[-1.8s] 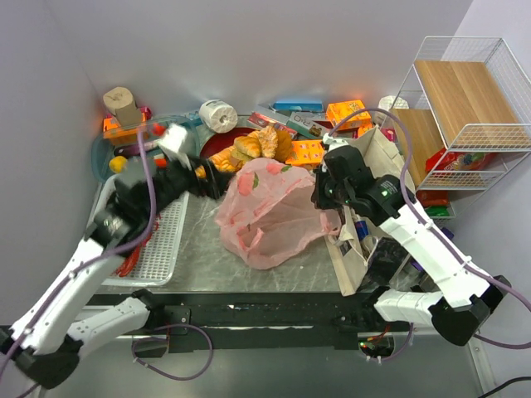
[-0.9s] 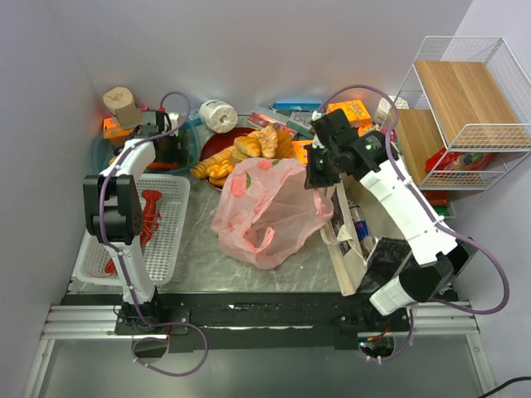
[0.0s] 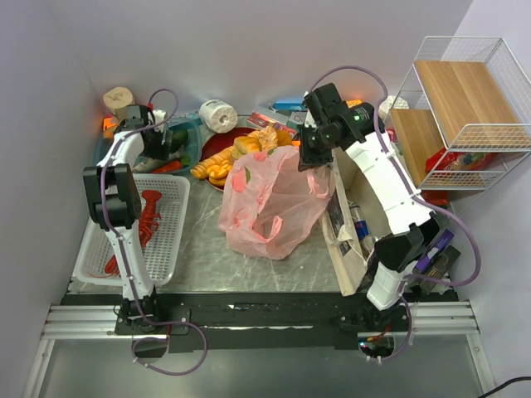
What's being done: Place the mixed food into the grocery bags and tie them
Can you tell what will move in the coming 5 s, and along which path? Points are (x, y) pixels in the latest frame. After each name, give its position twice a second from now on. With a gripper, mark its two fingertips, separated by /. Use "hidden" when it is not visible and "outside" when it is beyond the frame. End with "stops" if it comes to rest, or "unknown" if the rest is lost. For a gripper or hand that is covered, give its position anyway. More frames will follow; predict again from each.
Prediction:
pink plastic bag: (273, 201) (272, 193) stops
grey toy fish: (158, 162) (158, 162) (158, 162) (159, 161) (160, 158) (189, 144) (266, 142) (281, 181) (283, 190) (284, 196) (284, 198)
robot's left gripper: (147, 156)/(167, 160) (157, 158)/(159, 158) (152, 155)/(169, 156) (155, 162)/(168, 162) (163, 161)/(163, 161) (156, 127)/(156, 127) (259, 137)/(259, 138) (278, 179)/(279, 179) (276, 182)/(276, 182) (264, 173)/(283, 183) (176, 131)/(200, 130)
robot's right gripper: (300, 169)/(300, 169) (299, 162)/(299, 162) (299, 164)/(299, 164) (300, 163)/(300, 163) (301, 163)/(301, 163) (301, 156)/(301, 156) (301, 157)/(301, 157) (300, 161)/(300, 161) (300, 166)/(300, 166) (304, 165)/(304, 165) (308, 160)/(308, 160)

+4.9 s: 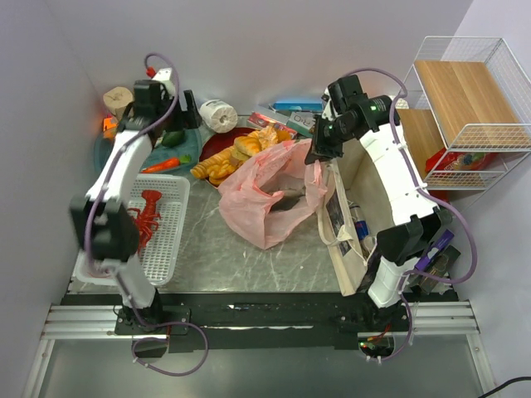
orange toy carrot: (166, 164) (164, 165) (163, 167) (175, 152) (206, 114) (289, 166) (286, 173) (286, 182) (286, 187) stops
robot's left gripper: (177, 123)/(202, 121) (154, 157)/(178, 158) (155, 164)/(177, 167) (161, 163)/(170, 164) (201, 103)/(212, 105) (297, 165)/(302, 170) (296, 173)/(302, 178) (283, 171)/(301, 184) (183, 122)/(208, 123) (161, 145)/(184, 144) (159, 145)/(182, 144)

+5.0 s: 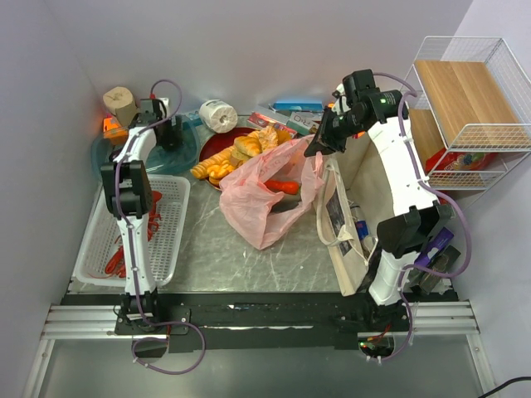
green avocado: (172, 139) (172, 139) (193, 111) (268, 146) (291, 188) (297, 197) (297, 196) (295, 196) (289, 203) stops
yellow lemon: hidden hidden hidden (122, 167) (122, 167) hidden hidden (122, 167) (125, 167) (185, 130) (278, 167)
robot's left gripper: (158, 144)/(181, 143) (166, 145)/(180, 144) (178, 126)/(192, 125) (267, 149)/(277, 157) (285, 174)/(297, 180) (252, 164)/(270, 174) (134, 140)/(160, 133) (102, 165)/(124, 152) (117, 170)/(133, 161) (172, 131)/(186, 127) (279, 161)/(288, 167)
robot's right gripper: (306, 155)/(306, 155) (306, 153)/(306, 153) (303, 150)/(303, 150) (299, 151)/(299, 151) (303, 153)/(303, 153) (303, 154)/(303, 154) (303, 153)/(303, 153) (301, 146)/(301, 146) (301, 144)/(301, 144) (300, 147)/(300, 147) (302, 150)/(302, 150)

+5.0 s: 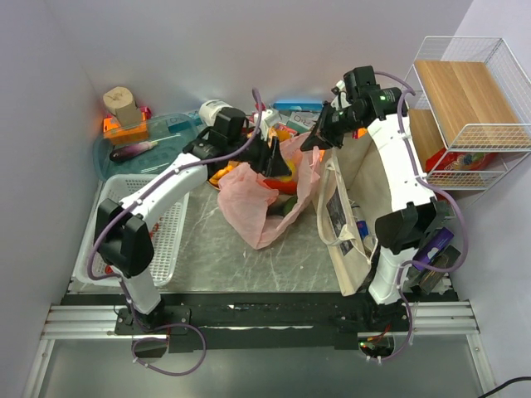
yellow lemon: (285, 171) (287, 186) (290, 189) (290, 189) (287, 188) (289, 189) (290, 189) (290, 189) (287, 188) (285, 186) hidden
purple eggplant: (132, 151) (132, 151) hidden (134, 150) (134, 149) (134, 149) (131, 152) (137, 135) (216, 138) (261, 202) (273, 204)
robot's left gripper: (281, 167)/(290, 172) (279, 174)/(295, 183) (169, 130)/(194, 125) (125, 143)/(150, 143) (120, 151)/(144, 154) (116, 149)/(140, 153) (124, 153)/(137, 154) (137, 131)/(147, 131) (215, 105)/(223, 108) (267, 191)/(272, 196) (289, 170)/(295, 175)
robot's right gripper: (302, 149)/(302, 149) (305, 148)/(305, 148) (305, 151)/(305, 151) (306, 153)/(306, 153) (307, 149)/(307, 149) (299, 148)/(299, 148) (299, 148)/(299, 148) (302, 149)/(302, 149) (307, 145)/(307, 145) (310, 144)/(310, 144) (310, 157)/(310, 157)

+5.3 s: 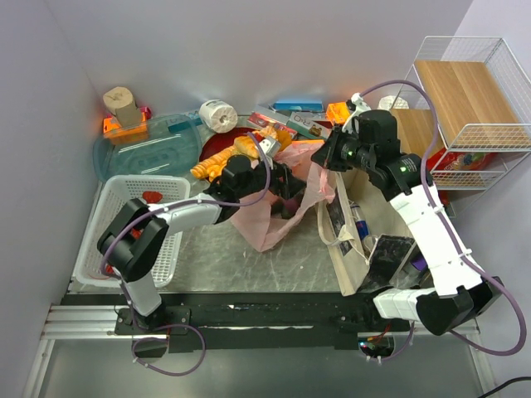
pink plastic bag: (277, 193) (276, 193) (276, 193) (277, 193) (278, 190) (272, 194) (264, 200) (259, 202) (256, 207) stops
grey toy fish: hidden hidden (277, 201) (278, 201) (273, 202) (265, 212) (259, 219) (259, 220) (258, 224) stops
orange toy carrot: hidden (281, 183) (280, 183) (280, 183) (277, 183) (270, 193) (265, 201) (261, 202) (255, 208) stops
green avocado: hidden (291, 203) (292, 203) (292, 203) (292, 204) (282, 215) (273, 226) (270, 228) (269, 231) stops
yellow lemon: hidden (291, 188) (293, 188) (293, 188) (291, 188) (284, 199) (279, 209) (278, 212) (274, 216) stops
purple eggplant: (280, 205) (276, 208) (275, 208) (275, 208) (273, 208) (262, 219) (252, 227) (248, 227) (246, 229) stops
robot's left gripper: (291, 171)/(307, 183) (264, 178)/(283, 192) (241, 220)/(264, 229) (243, 214)/(267, 220) (246, 221)/(246, 221) (230, 191)/(230, 191) (226, 211)/(226, 211) (221, 207)/(221, 207) stops
robot's right gripper: (312, 157)/(312, 157) (313, 154)/(313, 154) (313, 153)/(313, 153) (314, 155)/(314, 155) (315, 156)/(315, 156) (318, 153)/(318, 153) (295, 167)/(310, 166) (288, 148)/(312, 139) (247, 191)/(266, 180) (250, 186)/(266, 178) (243, 183)/(256, 176)

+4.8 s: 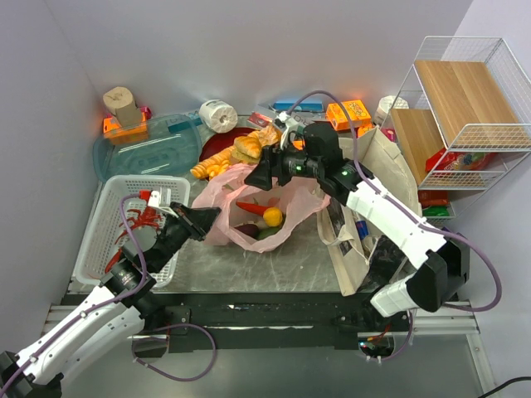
pink plastic bag: (257, 207) (258, 208) (267, 202) (276, 203) (276, 213) (276, 214) (277, 216) (276, 217) (276, 217) (276, 216) (274, 211)
orange toy carrot: (255, 209) (255, 209) (265, 207) (272, 206) (267, 208) (268, 209) (273, 215) stops
green avocado: (269, 233) (269, 234) hidden hidden (277, 235) (279, 235) (283, 237) (282, 238) (283, 238) (283, 237) (284, 230)
yellow lemon: (273, 216) (272, 217) (279, 217) (286, 219) (285, 220) (285, 220) stops
purple eggplant: (246, 231) (246, 232) hidden hidden (263, 223) (265, 224) (268, 227) (268, 228) (268, 228) (269, 227) (271, 225)
robot's left gripper: (219, 207)/(219, 207) (219, 208)/(219, 208) (206, 207)/(228, 213) (207, 172)/(231, 194) (237, 167)/(254, 200) (255, 189)/(263, 216) (260, 215)/(260, 215) (258, 213)/(258, 213) (259, 212)/(259, 212) (257, 210)/(259, 213) (258, 206)/(265, 222)
robot's right gripper: (245, 180)/(259, 173) (243, 183)/(255, 178) (247, 170)/(247, 170) (246, 161)/(246, 161) (238, 189)/(238, 189) (239, 192)/(239, 192) (240, 194)/(241, 192) (252, 201)/(259, 188) (246, 195)/(250, 188) (248, 197)/(248, 197) (247, 183)/(247, 183)

